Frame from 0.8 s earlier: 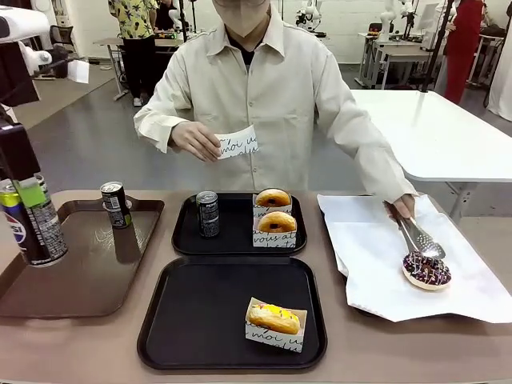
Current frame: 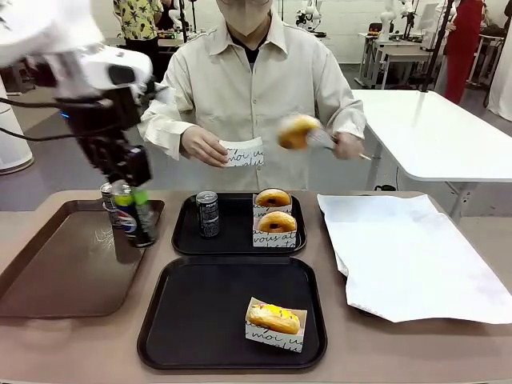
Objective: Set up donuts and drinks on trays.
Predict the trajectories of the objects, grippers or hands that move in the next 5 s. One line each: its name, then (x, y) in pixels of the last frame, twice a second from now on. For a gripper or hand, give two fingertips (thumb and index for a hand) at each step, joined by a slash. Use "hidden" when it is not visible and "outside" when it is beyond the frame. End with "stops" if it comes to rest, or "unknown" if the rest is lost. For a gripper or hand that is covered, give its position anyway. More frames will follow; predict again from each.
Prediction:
black and green Pepsi can: (134, 214) (158, 223) (181, 234) (168, 231) (155, 228) (147, 229) (161, 245) (174, 260) (181, 268) stops
chocolate sprinkle donut: (298, 132) (242, 133) (256, 149) (263, 192) (270, 236) (275, 270) stops
printed paper donut holder: (241, 153) (245, 154) (258, 164) (264, 205) (270, 247) (274, 280) stops
metal tongs: (327, 142) (286, 129) (310, 120) (313, 121) (316, 122) (318, 123) (310, 124) (303, 125) (301, 128) (308, 135) (309, 137)
hand on the left: (223, 146)/(228, 154) (226, 144)/(231, 153) (236, 152)/(242, 162) (221, 154)/(223, 162) (206, 155)/(204, 162) (194, 157)/(189, 162) outside outside outside outside outside
hand on the right: (333, 138)/(335, 153) (302, 123)/(299, 138) (322, 121)/(318, 135) (322, 125)/(319, 139) (322, 128)/(319, 142) (320, 131)/(317, 145) (313, 131)/(309, 145) (306, 131)/(300, 146) (304, 134)/(298, 150) (310, 139)/(304, 155) (311, 141)/(305, 157)
robot's left gripper: (142, 201)/(122, 191) (168, 213)/(148, 203) (187, 224)/(168, 215) (179, 235)/(161, 225) (102, 216)/(86, 203) (170, 219)/(152, 209) (196, 244)/(177, 233) (192, 260)/(173, 249) (195, 262)/(171, 247) (202, 240)/(168, 224) (182, 221)/(141, 210)

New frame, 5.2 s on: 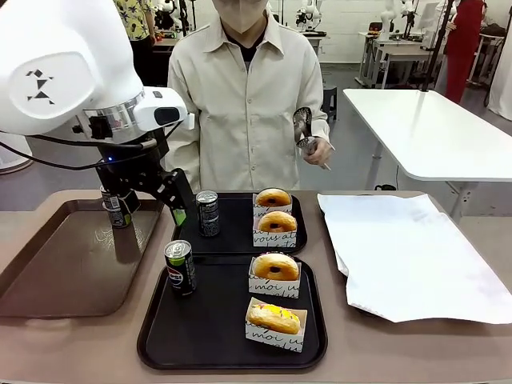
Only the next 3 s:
robot's left gripper: (180, 221)/(138, 210) (183, 224)/(141, 212) (168, 166)/(130, 181) (68, 128)/(52, 176) (6, 151)/outside outside outside

